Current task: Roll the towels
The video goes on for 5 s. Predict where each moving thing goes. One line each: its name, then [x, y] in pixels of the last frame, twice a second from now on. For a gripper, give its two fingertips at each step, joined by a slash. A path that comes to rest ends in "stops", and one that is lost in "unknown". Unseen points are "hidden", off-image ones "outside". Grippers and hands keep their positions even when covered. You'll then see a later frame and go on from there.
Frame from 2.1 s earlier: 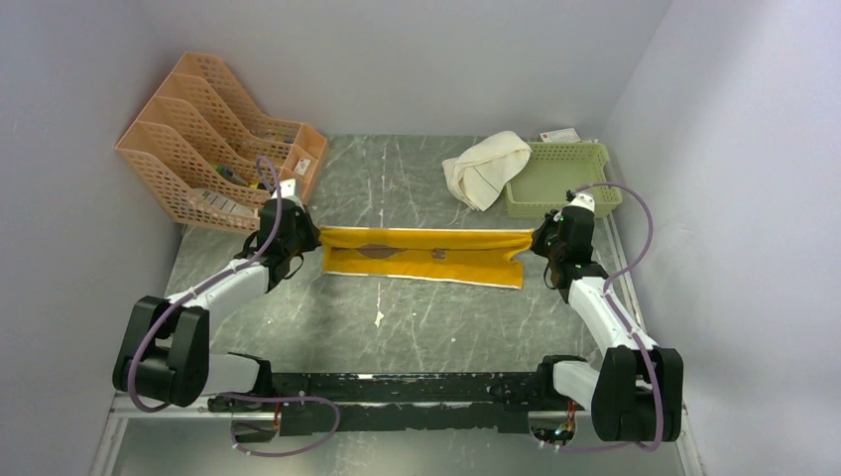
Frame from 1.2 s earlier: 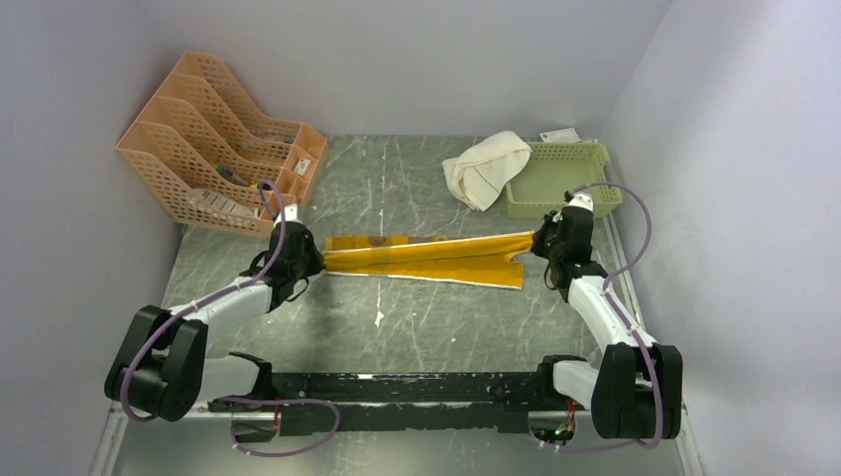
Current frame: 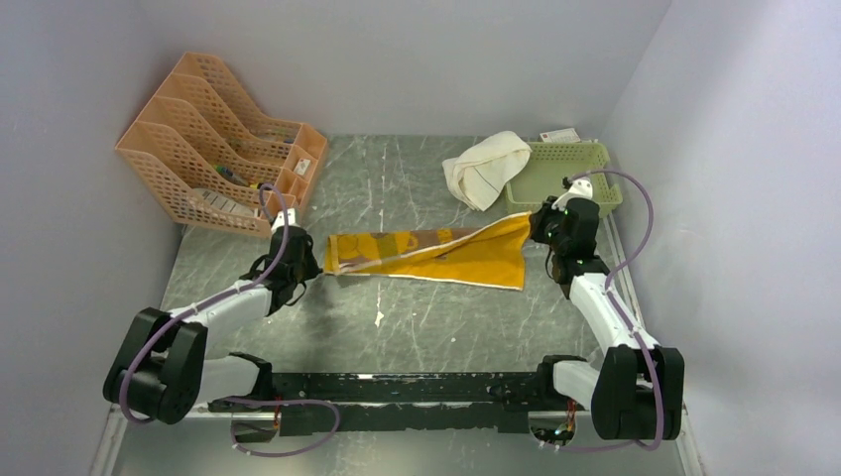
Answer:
robot's left gripper: [313, 261]/[314, 260] [317, 257]/[320, 256] [349, 235]/[379, 232] [462, 258]/[475, 268] [502, 287]/[502, 287] [519, 250]/[519, 250] [513, 249]/[513, 249] [515, 245]/[515, 245] [517, 258]/[517, 258] stops
robot's right gripper: [532, 216]/[534, 216] [533, 221]/[534, 222] [525, 217]/[526, 217] [525, 212]/[526, 212] [525, 212]/[526, 212] [525, 211]/[526, 211] [526, 208]/[527, 208] [522, 225]/[523, 225] [522, 231]/[524, 231] stops

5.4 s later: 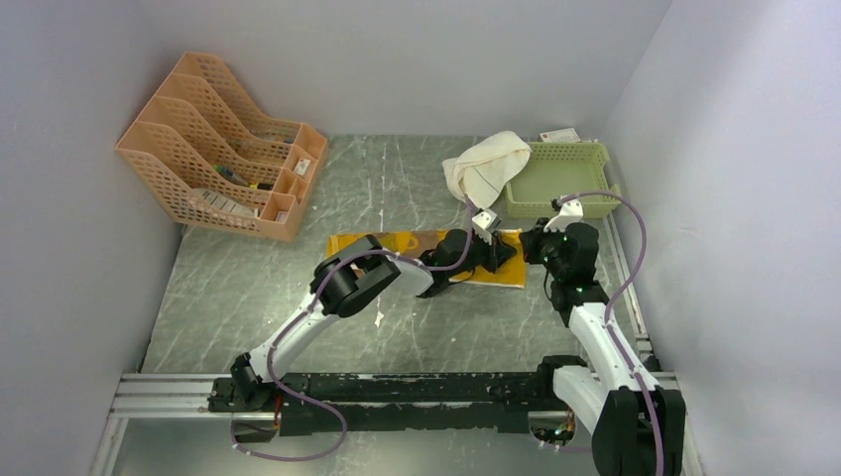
robot's left gripper: [518, 254]/[518, 254] [508, 272]/[508, 272] [507, 267]/[507, 267] [464, 244]/[464, 244] [438, 244]/[438, 244] [451, 227]/[455, 229] [487, 238]/[498, 272] [505, 217]/[503, 252] [514, 250]/[502, 277] [511, 253]/[507, 264] [506, 256]/[506, 256]
robot's right gripper: [521, 234]/[522, 234] [517, 253]/[518, 254] [525, 240]/[527, 240] [513, 250]/[519, 250] [508, 229]/[544, 233] [522, 209]/[540, 234] [544, 230]/[542, 267] [533, 241]/[530, 279] [532, 244]/[529, 281] [531, 244]/[529, 281] [525, 248]/[524, 274]

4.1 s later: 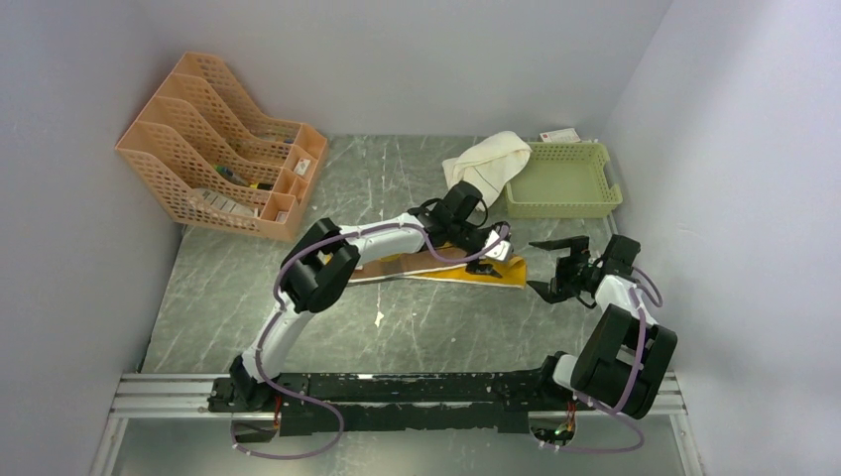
robot's left gripper: [514, 253]/[502, 279] [509, 255]/[509, 255] [507, 253]/[507, 253] [513, 229]/[513, 229] [515, 238]/[515, 238] [513, 250]/[513, 250] [517, 259]/[517, 259] [518, 271]/[518, 271] [523, 270]/[523, 270] [530, 267]/[531, 302] [483, 209]/[506, 241]
robot's right gripper: [532, 244]/[529, 281] [531, 245]/[529, 282] [517, 245]/[516, 271] [512, 243]/[509, 267] [515, 233]/[510, 252] [518, 219]/[511, 240] [519, 216]/[512, 240] [516, 220]/[512, 248] [527, 232]/[532, 263] [563, 224]/[572, 257] [568, 212]/[583, 242]

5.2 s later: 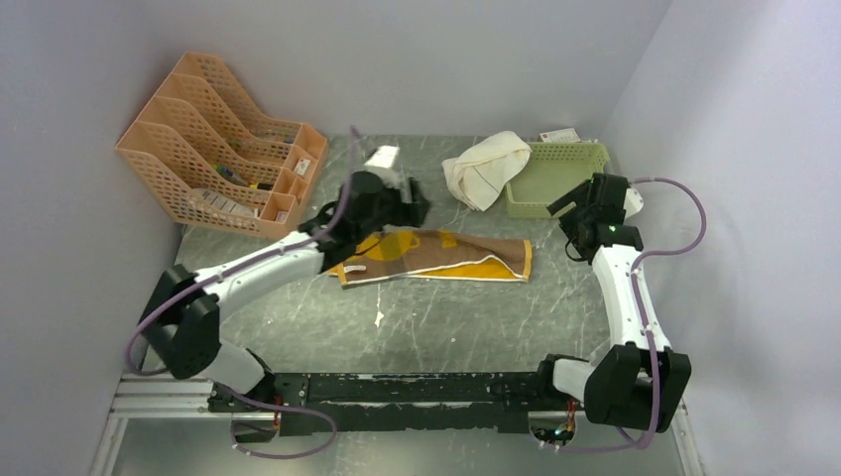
robot's left gripper: [403, 199]/[433, 205] [332, 286]/[352, 261] [340, 293]/[347, 273] [349, 278]/[349, 278] [332, 243]/[332, 243] [340, 256]/[340, 256] [338, 264]/[338, 264] [337, 267]/[337, 267] [336, 268]/[336, 268] [335, 269]/[335, 269] [333, 275]/[338, 271]
robot's right gripper: [553, 210]/[573, 237] [532, 215]/[555, 238] [530, 217]/[553, 239] [527, 225]/[551, 247] [523, 229]/[547, 249] [512, 246]/[535, 261] [511, 263]/[527, 273] [518, 264]/[530, 270] [515, 269]/[519, 271] [527, 270]/[529, 270] [525, 273]/[529, 275]

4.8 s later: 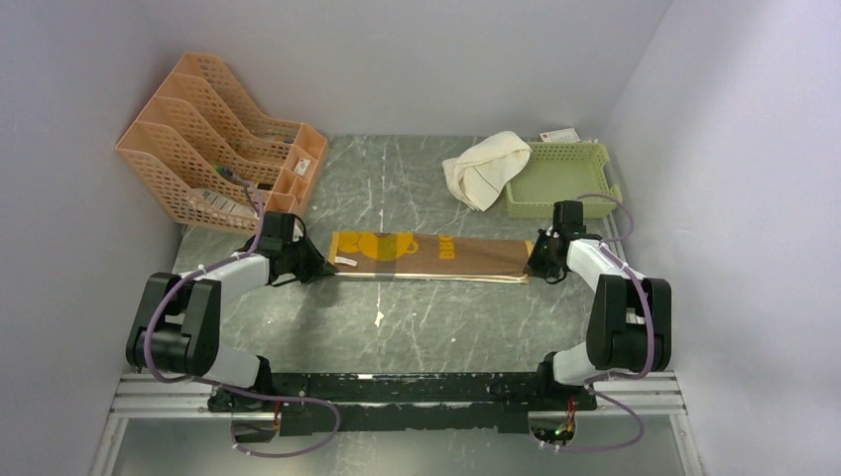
robot's left gripper: [335, 270]/[335, 270] [330, 274]/[341, 264] [312, 227]/[332, 217] [383, 244]/[395, 240] [383, 249]/[394, 245] [367, 250]/[376, 243] [373, 240]/[383, 235] [360, 203]/[374, 200] [358, 213]/[373, 211] [357, 223]/[371, 222] [360, 229]/[372, 227]
robot's right gripper: [527, 271]/[528, 272] [522, 264]/[540, 274] [522, 223]/[537, 230] [470, 229]/[476, 233] [475, 238]/[480, 244] [501, 240]/[504, 247] [513, 193]/[526, 203] [548, 230]/[564, 254] [539, 224]/[555, 238] [519, 228]/[535, 235] [511, 245]/[524, 250]

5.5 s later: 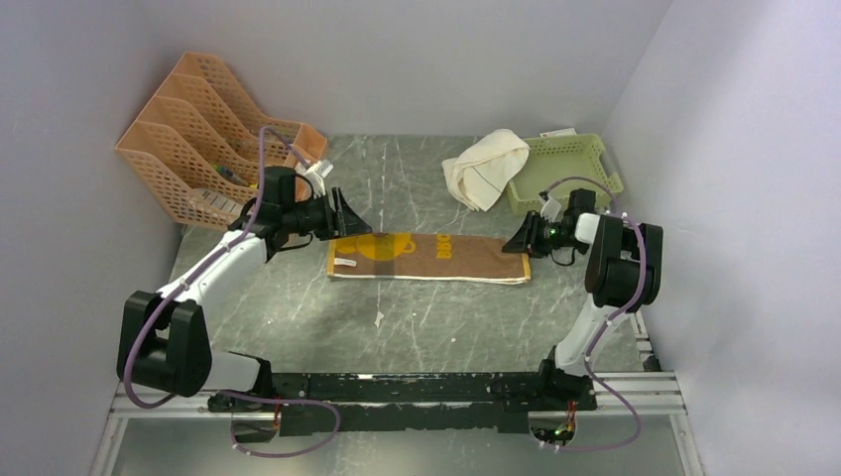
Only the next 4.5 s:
yellow and brown towel: [428, 256] [442, 253] [462, 249] [463, 249] [446, 249] [438, 248] stops
robot's left gripper: [359, 231]/[371, 229] [348, 232]/[360, 229] [327, 247]/[341, 242] [323, 251]/[337, 245] [322, 253]/[336, 247] [322, 253]/[337, 248] [322, 254]/[337, 248] [326, 251]/[341, 246] [386, 222]/[404, 227] [405, 218]/[423, 225]
robot's right gripper: [503, 251]/[508, 253] [520, 254]/[521, 254] [548, 235]/[550, 236] [524, 208]/[526, 207] [455, 229]/[457, 229] [433, 226]/[434, 225] [401, 233]/[414, 230] [366, 208]/[405, 206] [470, 197]/[505, 208] [475, 208]/[511, 216]

